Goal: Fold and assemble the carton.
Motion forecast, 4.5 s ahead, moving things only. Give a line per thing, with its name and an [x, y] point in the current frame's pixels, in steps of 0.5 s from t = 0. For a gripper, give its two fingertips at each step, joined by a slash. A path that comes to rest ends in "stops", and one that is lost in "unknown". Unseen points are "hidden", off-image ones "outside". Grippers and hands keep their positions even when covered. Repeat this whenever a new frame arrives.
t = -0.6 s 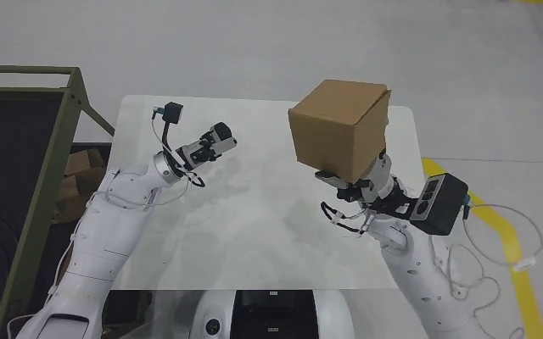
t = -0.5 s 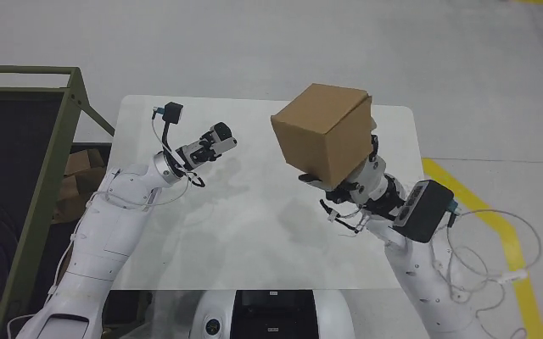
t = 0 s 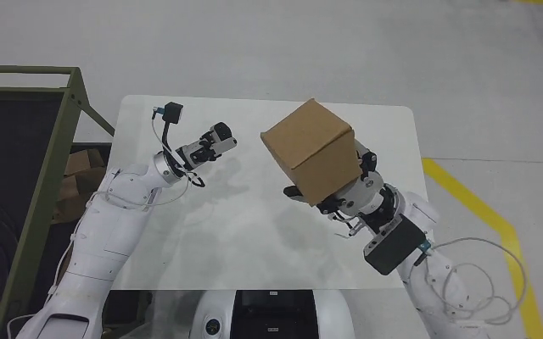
brown cardboard box: [312, 152] [312, 150] [312, 148] [312, 147] [303, 159] [302, 160] [288, 176] [286, 179] [284, 182] [282, 186]
robot's left gripper: [229, 130]/[234, 143] [229, 130]/[234, 143] [228, 127]/[233, 141] [222, 121]/[228, 135] stops
robot's right gripper: [286, 191]/[338, 128] [296, 145]/[354, 103] [311, 140]/[378, 101] [290, 169]/[330, 131] [282, 177]/[318, 150] [282, 178]/[317, 151] [271, 190]/[304, 169] [265, 194]/[297, 176] [263, 196]/[295, 178] [265, 196]/[310, 169]

